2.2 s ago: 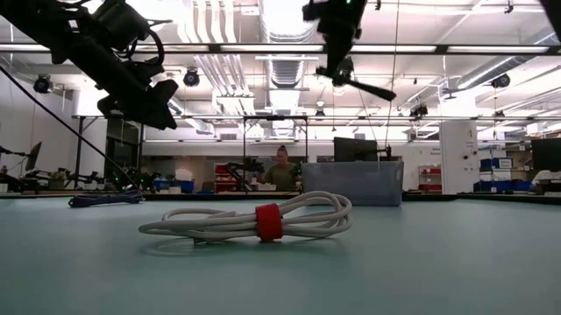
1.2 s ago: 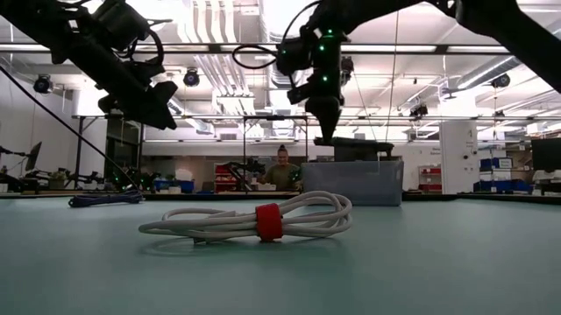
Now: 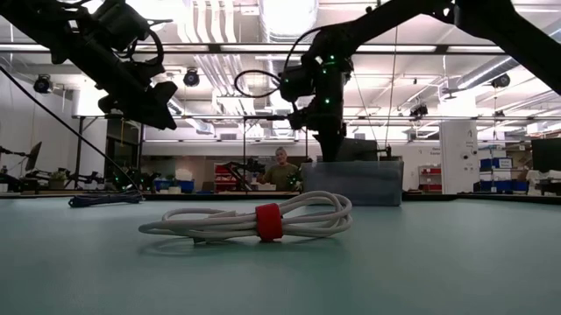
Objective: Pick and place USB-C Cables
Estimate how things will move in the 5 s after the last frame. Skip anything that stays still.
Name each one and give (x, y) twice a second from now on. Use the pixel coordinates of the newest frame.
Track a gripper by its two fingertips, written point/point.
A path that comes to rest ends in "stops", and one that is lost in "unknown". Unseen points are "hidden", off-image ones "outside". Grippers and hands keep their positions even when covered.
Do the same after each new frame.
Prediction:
black bundled cable: (352, 168) (352, 177) (352, 186) hidden hidden hidden hidden hidden hidden hidden hidden
purple bundled cable: (106, 199) (106, 199) (106, 199) (106, 199) (106, 199) (106, 199) (106, 199) (106, 199) (108, 198) (120, 188) (131, 178)
robot's left gripper: (163, 126)/(172, 126) (164, 124)/(173, 123) (164, 124)/(173, 123) (164, 124)/(173, 123) (165, 123)/(174, 123) (170, 133)/(180, 128) (108, 184)/(122, 184) (111, 175)/(122, 181) (101, 196)/(111, 204) (102, 198)/(111, 203) (112, 200)/(114, 200)
robot's right gripper: (329, 170)/(329, 170) (329, 180)/(329, 180) (326, 189)/(326, 189) (327, 198)/(327, 197) (332, 168)/(334, 168) (310, 97)/(313, 99) (326, 68)/(327, 70) stops

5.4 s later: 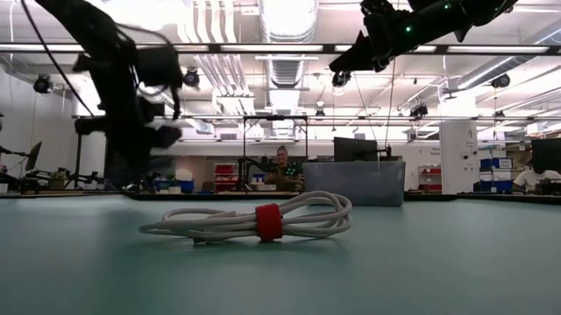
purple bundled cable: (140, 170) (190, 122) (240, 74) (253, 42) (268, 47) (279, 42) (287, 43) (287, 41) (294, 48) (333, 73) (367, 96)
robot's left gripper: (142, 168)/(143, 168) (221, 98)/(222, 97) (249, 67)/(250, 66) (254, 40)/(254, 38) (266, 43)/(266, 42) (279, 40)/(280, 39) (288, 39)/(288, 38) (286, 39)/(287, 37) (277, 75)/(283, 62) (256, 81)/(262, 69) (251, 66)/(256, 56)
robot's right gripper: (329, 66)/(329, 67) (316, 44)/(315, 46) (292, 40)/(291, 42) (290, 26)/(289, 34) (288, 19)/(286, 32) (282, 18)/(279, 31) (281, 18)/(279, 30) (280, 21)/(280, 22) (284, 33)/(284, 34) (318, 66)/(318, 66) (352, 101)/(352, 101)

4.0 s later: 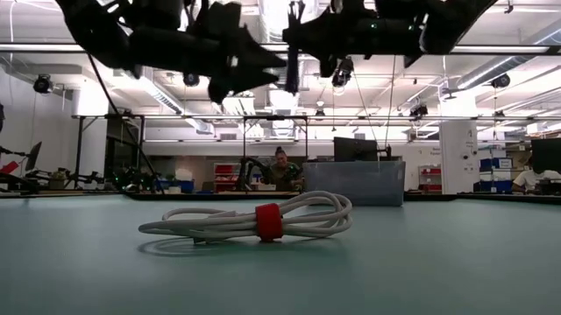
purple bundled cable: (294, 48) (333, 73) (367, 96) (356, 120) (353, 140) (352, 153) (352, 161) (352, 171) (352, 179) stops
robot's left gripper: (277, 75)/(283, 62) (256, 81)/(262, 69) (251, 66)/(256, 56) (237, 56)/(245, 52) stops
robot's right gripper: (284, 33)/(284, 34) (318, 66)/(318, 66) (352, 101)/(352, 101) (341, 127)/(341, 126) (342, 150)/(343, 150) (339, 161)/(339, 162) (337, 171)/(337, 172) (340, 181)/(341, 182) (344, 186)/(344, 186) stops

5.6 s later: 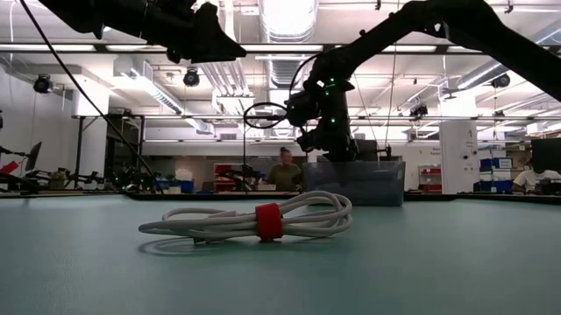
robot's left gripper: (233, 57)/(242, 53) (233, 57)/(242, 53) (233, 57)/(242, 53) (233, 57)/(242, 53) (233, 57)/(242, 53) (236, 56)/(244, 43) (231, 83)/(234, 58) (197, 146)/(188, 118) (284, 158)/(282, 149) (271, 203)/(274, 196) (265, 196)/(267, 190)
robot's right gripper: (344, 187)/(344, 187) (346, 199)/(346, 198) (345, 198)/(345, 198) (345, 198)/(346, 197) (344, 178)/(346, 178) (339, 116)/(342, 118) (353, 67)/(352, 72) (371, 62)/(371, 66) (363, 61)/(362, 66) (362, 49)/(361, 54) (362, 51)/(361, 54)

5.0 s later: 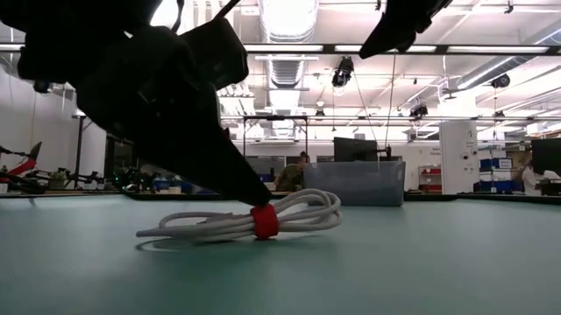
white cable with red strap: (247, 220) (242, 220) (236, 220) (230, 217) (245, 176) (269, 59) (267, 28) (267, 13) (266, 12) (266, 12) (285, 36)
robot's left gripper: (265, 196)/(267, 190) (270, 167)/(272, 153) (256, 189)/(253, 180) (242, 222)/(239, 219) (251, 177)/(250, 177) (273, 60)/(273, 60) (269, 34)/(269, 33) (270, 18)/(270, 17) (270, 20)/(271, 19) (269, 19)/(270, 13) (254, 58)/(258, 47)
robot's right gripper: (362, 51)/(361, 54) (363, 52)/(361, 55) (363, 52)/(362, 55) (363, 53)/(362, 56) (356, 63)/(354, 65) (338, 40)/(335, 46) (315, 19)/(310, 32) outside/(286, 8) outside outside (272, 34)/(271, 35)

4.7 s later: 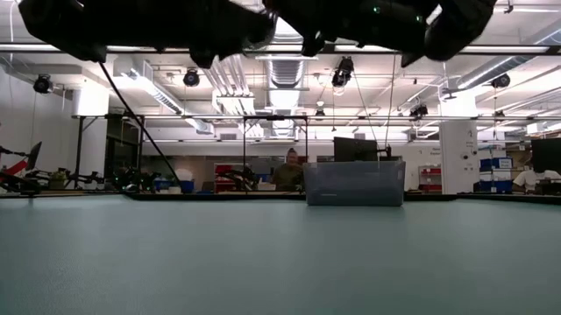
white cable with red strap: (267, 13) (297, 51) (320, 73) (328, 117) (347, 139) (348, 153) (350, 167) (352, 179) hidden hidden hidden
robot's left gripper: (267, 30)/(270, 19) (247, 56)/(250, 43) (237, 64)/(244, 56) (229, 64)/(231, 54) (213, 63)/(212, 55) (212, 63)/(211, 54) (212, 63)/(211, 54) (212, 63)/(211, 54) (196, 69)/(192, 62) (156, 52)/(154, 50) (134, 75)/(134, 75)
robot's right gripper: outside (282, 43)/(281, 44) (304, 68)/(304, 69) (315, 118)/(315, 118) (336, 146)/(336, 146) (344, 154)/(344, 154) (342, 171)/(342, 171) (348, 180)/(349, 180) (336, 151)/(338, 152) (293, 89)/(294, 92) (347, 83)/(347, 84)

